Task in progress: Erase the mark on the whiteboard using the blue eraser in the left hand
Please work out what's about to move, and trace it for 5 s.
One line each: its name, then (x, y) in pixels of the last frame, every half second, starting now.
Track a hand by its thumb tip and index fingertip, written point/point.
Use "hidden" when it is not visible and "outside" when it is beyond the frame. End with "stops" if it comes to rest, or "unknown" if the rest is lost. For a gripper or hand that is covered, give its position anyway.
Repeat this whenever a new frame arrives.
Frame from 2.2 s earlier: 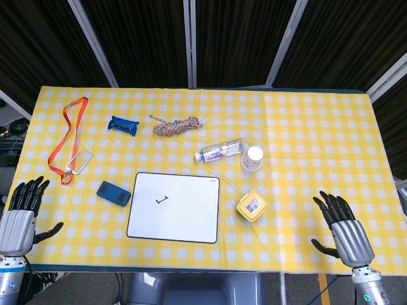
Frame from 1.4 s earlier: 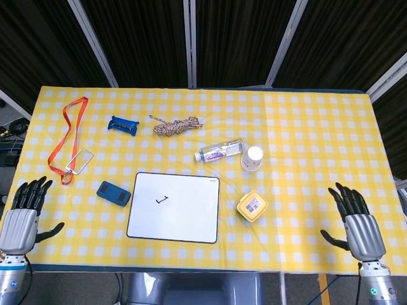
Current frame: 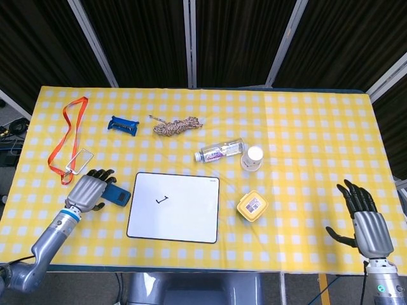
blue eraser: (114, 194) (114, 194) (116, 191) (130, 188) (160, 194) (174, 198) (176, 198) (154, 193) (164, 203) (174, 208) (159, 192)
left robot hand: (104, 204)/(116, 181) (114, 205)/(126, 185) (119, 201)/(127, 185) (135, 198)/(140, 181) (164, 204)/(170, 187) (177, 208)/(184, 192) (178, 209)/(186, 193) (158, 203)/(164, 186) (167, 213)/(174, 197) (176, 218)/(184, 203) (162, 202)/(168, 185)

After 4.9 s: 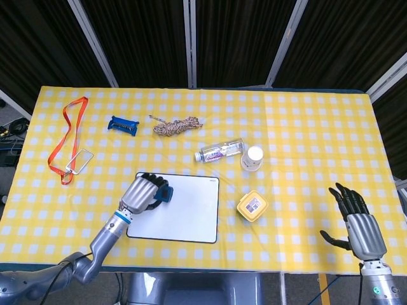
blue eraser: (157, 191) (168, 196) (181, 202) (176, 197) (168, 193) (167, 193) (173, 193) (172, 192) (174, 195) (170, 195) (147, 188)
left robot hand: (160, 201)/(167, 185) (172, 205)/(178, 189) (184, 212)/(191, 196) (180, 207)/(187, 191) (172, 202)/(178, 186) (171, 202)/(177, 186) (177, 202)/(183, 186) (176, 201)/(182, 185) (178, 204)/(184, 188) (175, 204)/(181, 188) (152, 197)/(156, 181)

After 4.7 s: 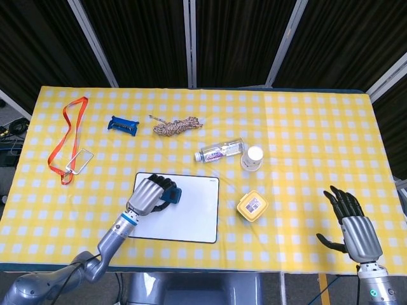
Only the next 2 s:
blue eraser: (165, 193) (134, 185) (109, 187) (103, 199) (107, 201)
left robot hand: (169, 202)/(175, 186) (140, 194)/(144, 177) (115, 196)/(118, 179) (108, 208)/(112, 191) (112, 210)/(118, 194)
right robot hand: (317, 234)/(324, 191) (316, 235)/(323, 192) (315, 236)/(321, 193) (313, 238)/(318, 195) (312, 239)/(317, 196)

